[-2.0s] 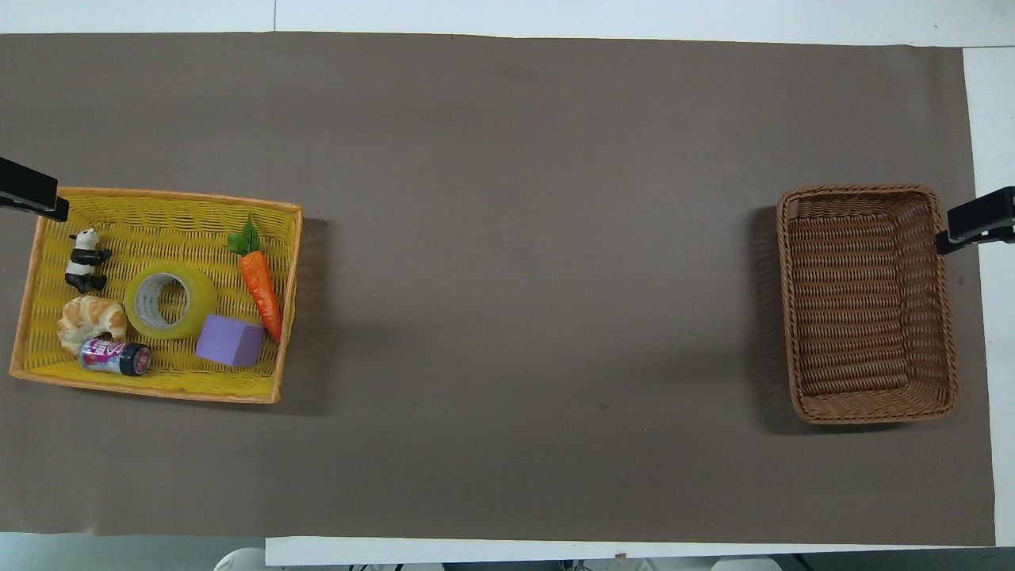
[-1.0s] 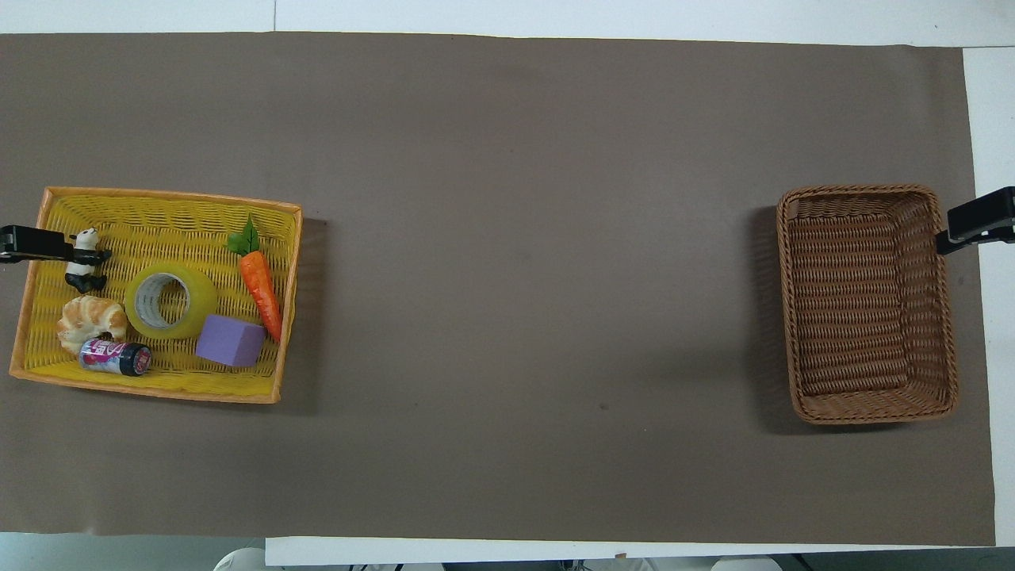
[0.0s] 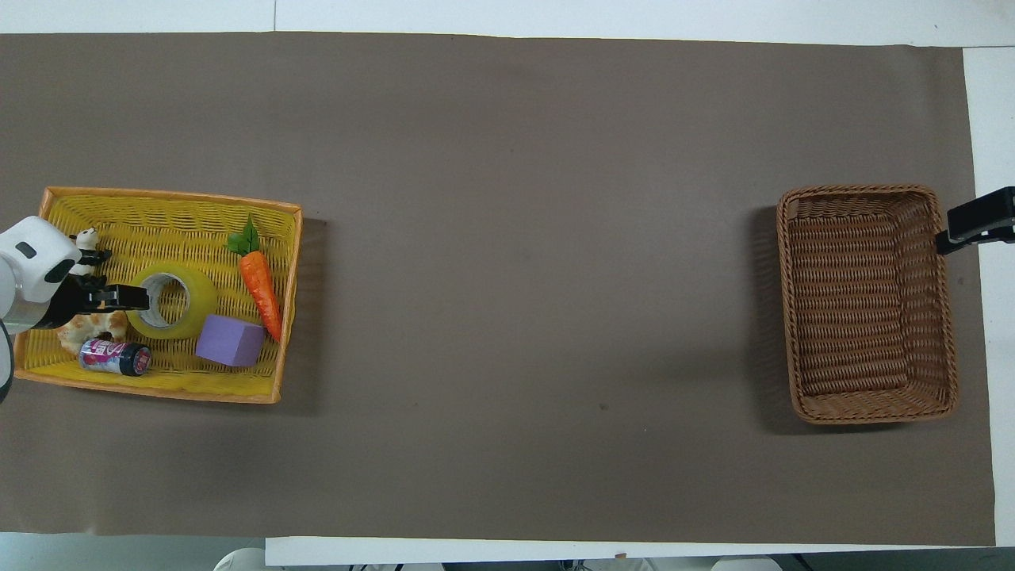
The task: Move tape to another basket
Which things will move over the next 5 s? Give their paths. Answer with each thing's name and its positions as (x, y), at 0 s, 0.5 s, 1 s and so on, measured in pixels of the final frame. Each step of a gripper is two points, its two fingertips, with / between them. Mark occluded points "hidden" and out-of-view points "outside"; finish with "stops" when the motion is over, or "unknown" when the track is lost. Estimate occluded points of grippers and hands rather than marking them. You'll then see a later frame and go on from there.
yellow tape roll: (171, 300) (171, 300) (171, 300) (170, 305) (167, 279) (225, 214) (344, 211) (398, 229) (411, 226) stops
robot's left gripper: (139, 301)/(82, 306) (147, 307)/(109, 310) (153, 306)/(121, 308) (161, 314)/(143, 315) (125, 281)/(111, 280) (220, 215)/(207, 216) (333, 221)/(319, 223) (380, 239)/(365, 240) (392, 232)/(377, 233) stops
robot's right gripper: outside/(942, 245) outside/(942, 245) outside/(942, 245) outside/(942, 245) outside/(942, 245) outside/(942, 245) outside/(942, 245) (941, 242)/(874, 243) (742, 221)/(709, 205) (570, 227)/(543, 200) (501, 226)/(476, 198)

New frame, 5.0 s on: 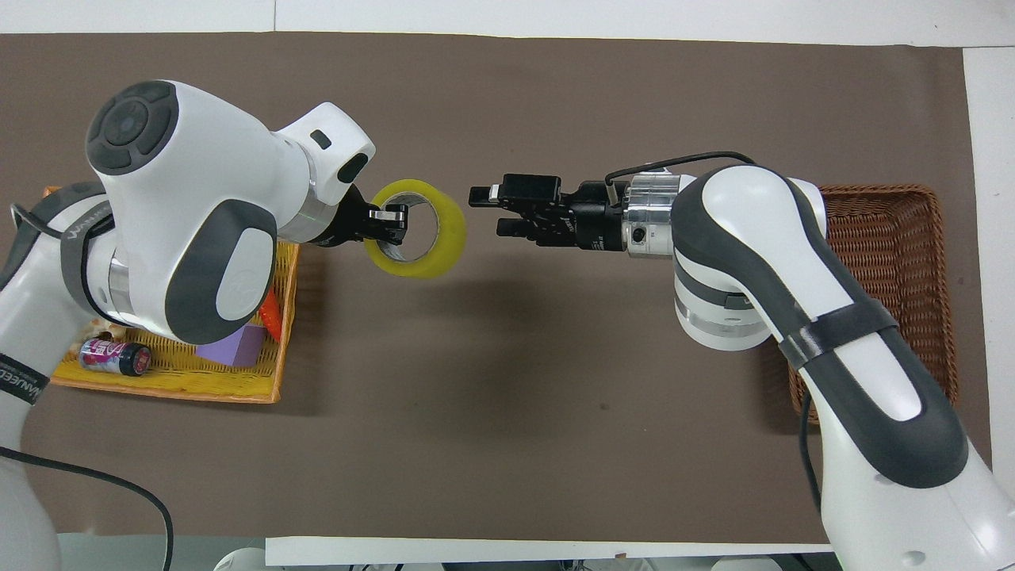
yellow tape roll: (414, 228) (420, 232) (420, 234) (421, 237) (423, 238) (501, 221) (685, 233) (831, 274) (852, 306) (856, 319) (854, 320)
robot's left gripper: (393, 234)/(379, 234) (398, 237)/(384, 238) (398, 238)/(384, 238) (399, 241)/(385, 242) (399, 227)/(354, 230) (150, 179)/(75, 185) (73, 187)/outside (74, 189)/outside (27, 208)/outside (57, 209)/outside (57, 212)/outside
robot's right gripper: (499, 226)/(474, 199) (475, 238)/(445, 214) (465, 237)/(440, 222) (459, 235)/(440, 226) (461, 238)/(442, 229) (507, 224)/(490, 215) (718, 220)/(711, 212) (895, 278)/(894, 274) (883, 302)/(881, 301) (882, 312)/(878, 312) (878, 312)/(873, 313)

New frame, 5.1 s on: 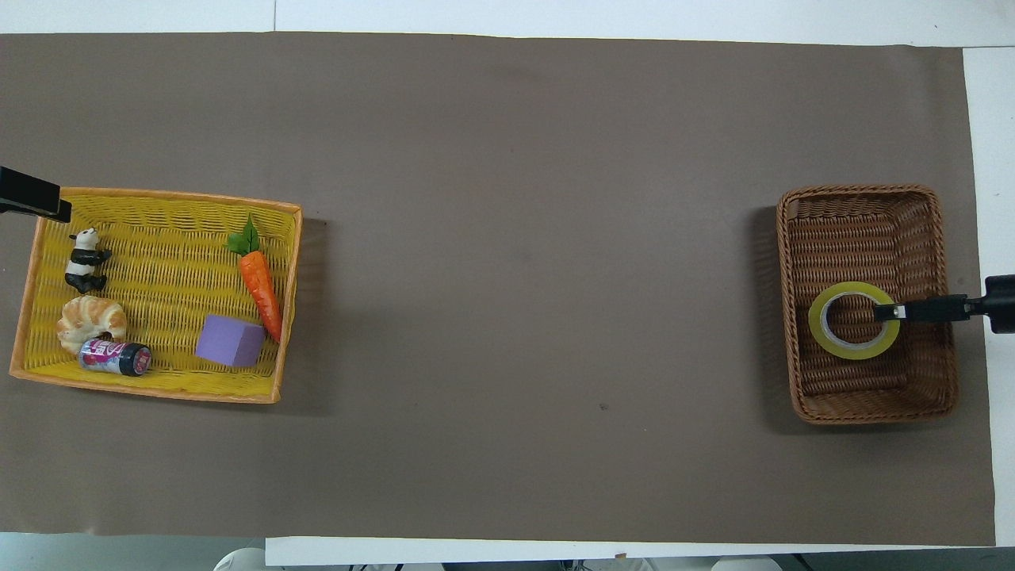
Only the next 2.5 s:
robot's right gripper: (878, 311)/(872, 312) (892, 293)/(875, 303) (932, 264)/(904, 288) (996, 244)/(932, 258) outside/(948, 251) outside/(935, 242)

